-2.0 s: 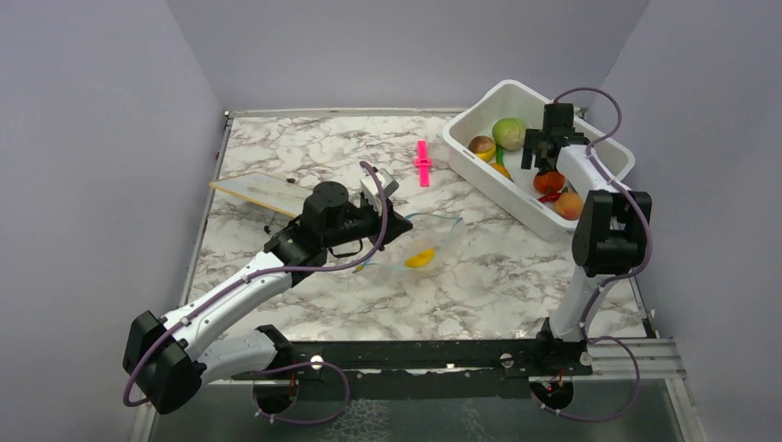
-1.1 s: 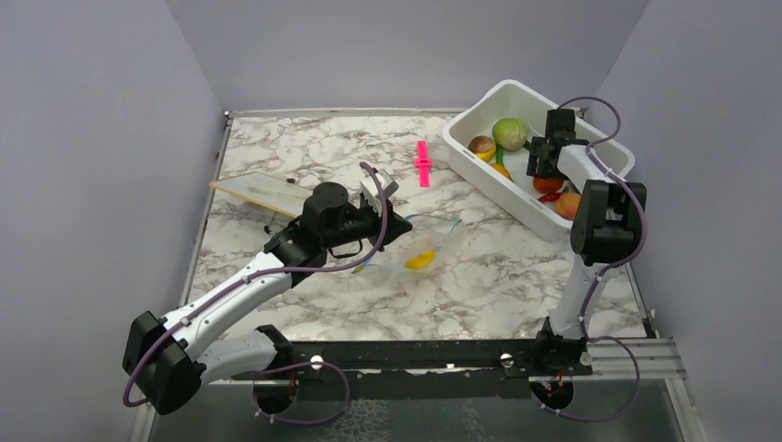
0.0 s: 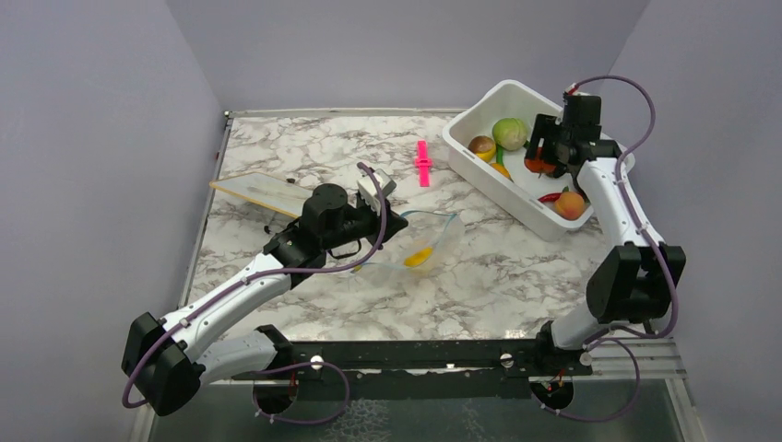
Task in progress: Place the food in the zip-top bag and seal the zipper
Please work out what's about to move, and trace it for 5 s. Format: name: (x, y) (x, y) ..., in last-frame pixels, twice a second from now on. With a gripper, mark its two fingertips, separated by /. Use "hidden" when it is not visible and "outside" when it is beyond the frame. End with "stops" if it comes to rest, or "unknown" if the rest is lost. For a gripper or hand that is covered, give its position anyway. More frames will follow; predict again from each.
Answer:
clear zip-top bag with blue zipper: (412, 242) (414, 225) (409, 213) (408, 216) (414, 219) stops
yellow toy fruit: (418, 258) (413, 242) (401, 226) (406, 230) (407, 232) (401, 233) (394, 234) stops
orange toy pumpkin: (540, 160) (499, 157) (471, 175) (454, 194) (441, 203) stops
robot's left gripper: (408, 222)/(408, 222) (411, 202)/(411, 202) (412, 194)/(412, 194) (416, 193)/(416, 193) (422, 196)/(422, 196) stops
robot's right gripper: (531, 152)/(560, 158) (493, 150)/(520, 151) (467, 173)/(484, 167) (457, 191)/(465, 183) (442, 200)/(450, 194) (438, 198)/(449, 195) (435, 194)/(449, 194) (434, 190)/(450, 191) (436, 187)/(450, 186) (435, 192)/(454, 192) (432, 181)/(454, 182)

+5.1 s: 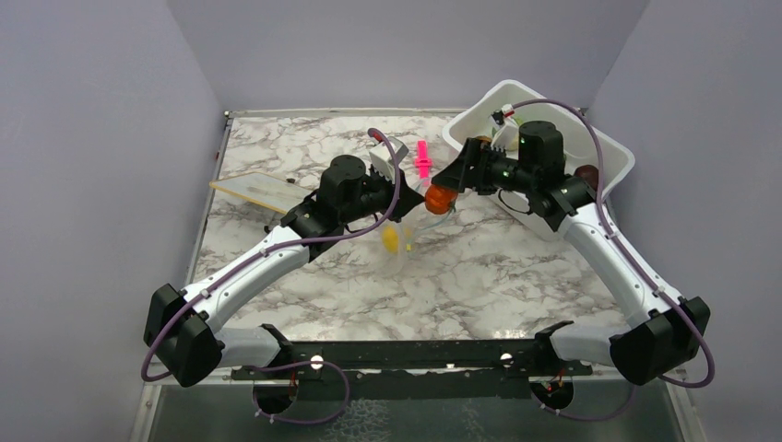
yellow toy fruit: (395, 239) (395, 242) (396, 246) (399, 243) (410, 247) (412, 248) (406, 244) (400, 241) stops
orange toy pumpkin: (440, 198) (425, 210) (406, 223) (408, 224) (421, 226) (426, 226) (419, 225) (412, 224) stops
robot's left gripper: (424, 197)/(424, 197) (424, 197)/(424, 197) (425, 196)/(425, 196) (425, 196)/(425, 196) (419, 191)/(425, 195) (414, 193)/(414, 193) (410, 188)/(410, 188) (413, 201)/(413, 201) (415, 210)/(415, 210) stops
robot's right gripper: (433, 180)/(455, 181) (442, 187)/(453, 187) (446, 189)/(456, 188) (452, 199)/(465, 197) (449, 211)/(450, 211) (446, 207)/(447, 207) (443, 200)/(446, 199) (440, 176)/(455, 174) (456, 132)/(486, 129) (472, 122)/(508, 121) (494, 123)/(528, 127)

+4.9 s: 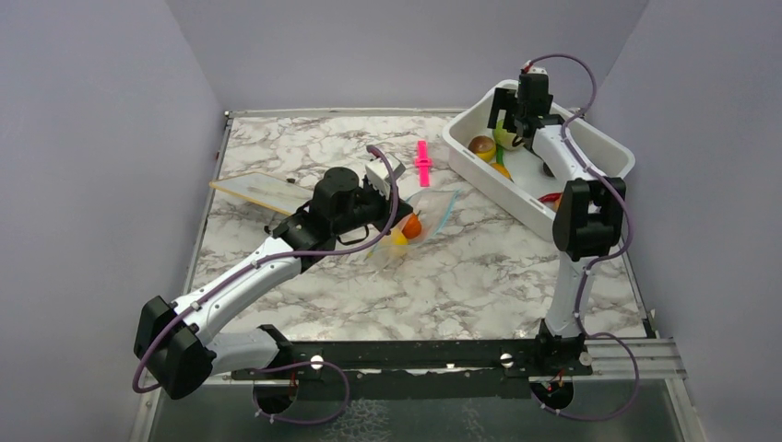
green toy cabbage: (510, 133) (510, 133) (510, 133) (510, 133) (513, 140) (517, 141) (516, 139) (511, 143) (491, 149) (473, 161) (455, 173)
robot's left gripper: (413, 208)/(413, 208) (412, 207)/(412, 207) (412, 207)/(412, 207) (412, 207)/(412, 207) (412, 207)/(412, 207) (412, 206)/(413, 207) (412, 207)/(412, 207) (413, 207)/(413, 207) (420, 197)/(420, 197) (424, 196)/(424, 196) (415, 184)/(415, 184)
robot's right gripper: (493, 121)/(526, 125) (493, 125)/(525, 128) (495, 130)/(526, 132) (498, 128)/(525, 128) (501, 129)/(524, 129) (510, 136)/(532, 136) (518, 118)/(540, 120) (508, 136)/(529, 139) (491, 148)/(507, 147) (476, 171)/(481, 166) (465, 175)/(466, 169)

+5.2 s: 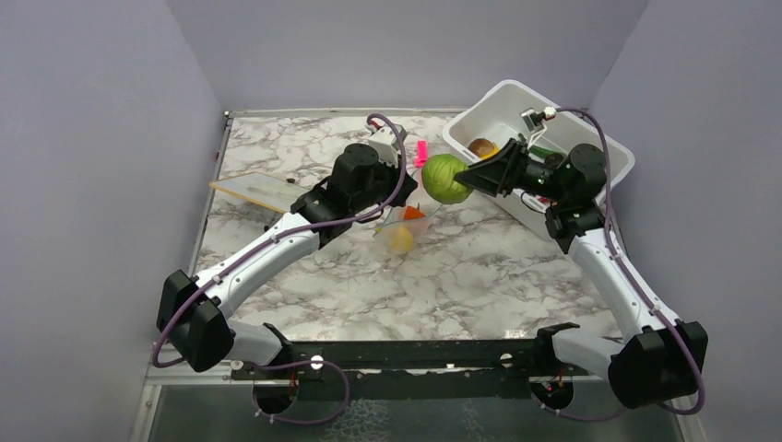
clear zip-top bag with blue zipper: (409, 219) (413, 218) (417, 217) (420, 219) (425, 220) (429, 223) (431, 224) (432, 224) (425, 229) (420, 229) (417, 238)
yellow toy fruit: (401, 241) (399, 239) (393, 238) (396, 241) (404, 244) (410, 249) (413, 254) (414, 255) (394, 244) (395, 232) (397, 235)
green toy cabbage: (446, 178) (442, 193) (445, 199) (447, 198) (450, 194) (455, 197) (456, 199) (451, 206) (428, 235) (421, 238) (416, 244)
robot's left gripper: (417, 183)/(417, 183) (422, 183)/(422, 183) (427, 184)/(427, 184) (429, 187)/(429, 187) (428, 188)/(428, 188) (436, 192)/(436, 192) (436, 193)/(436, 193) (435, 195)/(435, 195) (434, 199)/(434, 199) (430, 190)/(430, 190) (421, 214)/(421, 214)
robot's right gripper: (457, 174)/(459, 170) (448, 187)/(452, 189) (449, 192)/(457, 196) (446, 187)/(458, 194) (447, 182)/(463, 187) (454, 182)/(469, 184) (452, 185)/(473, 187) (448, 183)/(471, 186) (453, 176)/(471, 176) (466, 172)/(481, 168) (490, 132)/(513, 130)

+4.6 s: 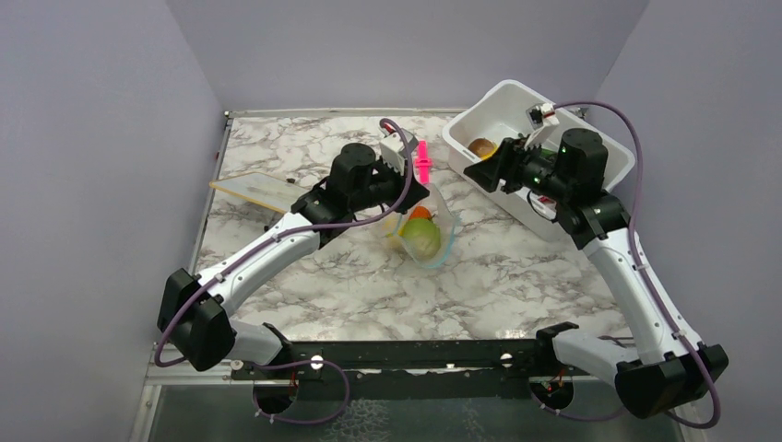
clear zip-top bag with blue zipper: (419, 228) (416, 239) (414, 249) (413, 248) (413, 248) (413, 248) (413, 248) (413, 248) (411, 243) (409, 239) (407, 235)
green toy cabbage: (420, 238) (416, 245) (411, 250) (409, 249) (408, 249) stops
dark round plum: hidden hidden hidden (552, 166) (552, 166) (550, 165) (549, 160) (549, 152) (543, 144) (519, 151) (488, 171)
robot's left gripper: (429, 191)/(429, 191) (420, 218)/(420, 218) (416, 222)/(416, 222) (414, 219)/(414, 219) (412, 217)/(412, 217) (412, 217)/(412, 217) (412, 217)/(412, 217) (412, 217)/(412, 217) (410, 214)/(410, 214) (409, 204)/(409, 204) (410, 200)/(410, 200)
robot's right gripper: (467, 168)/(483, 164) (494, 129)/(517, 128) (529, 141)/(549, 142) (538, 157)/(565, 160) (538, 160)/(569, 164) (537, 166)/(563, 168) (541, 163)/(562, 165) (541, 152)/(562, 155) (535, 139)/(557, 145) (510, 153)/(530, 157) (475, 175)/(493, 174)

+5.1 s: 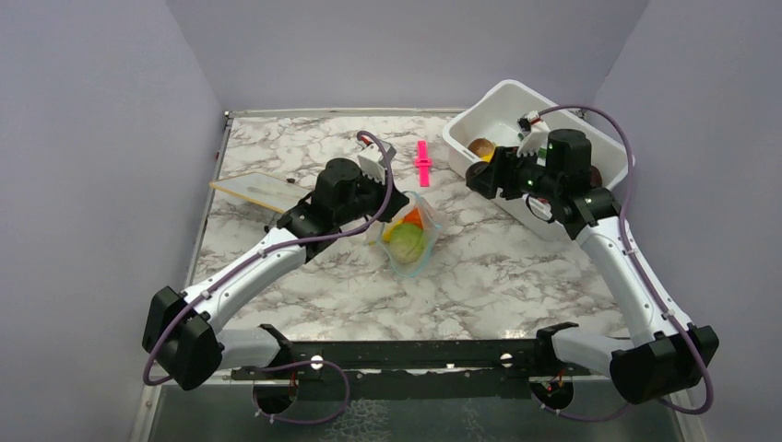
green toy cabbage: (407, 243) (406, 239) (406, 233) (407, 233) (415, 231) (422, 237) (422, 237) (420, 239) (417, 242) (412, 245) (405, 248)
dark round plum: (479, 177) (459, 198) (441, 211) (425, 216) (428, 207) (431, 207) (424, 216) (415, 226) (406, 237) (400, 242) (391, 248)
robot's left gripper: (408, 198)/(408, 198) (406, 191)/(406, 191) (408, 180)/(408, 180) (411, 182)/(411, 182) (415, 186)/(415, 186) (421, 193)/(421, 193) (423, 193)/(423, 193) (421, 194)/(421, 194) (414, 197)/(414, 197) (409, 208)/(409, 208) (406, 219)/(406, 219)
robot's right gripper: (470, 181)/(488, 179) (452, 206)/(463, 200) (435, 220)/(443, 211) (421, 225)/(428, 215) (421, 215)/(435, 208) (421, 214)/(437, 208) (413, 222)/(431, 214) (416, 219)/(434, 210) (424, 188)/(440, 180) (449, 134)/(471, 127) (516, 129)/(539, 130)

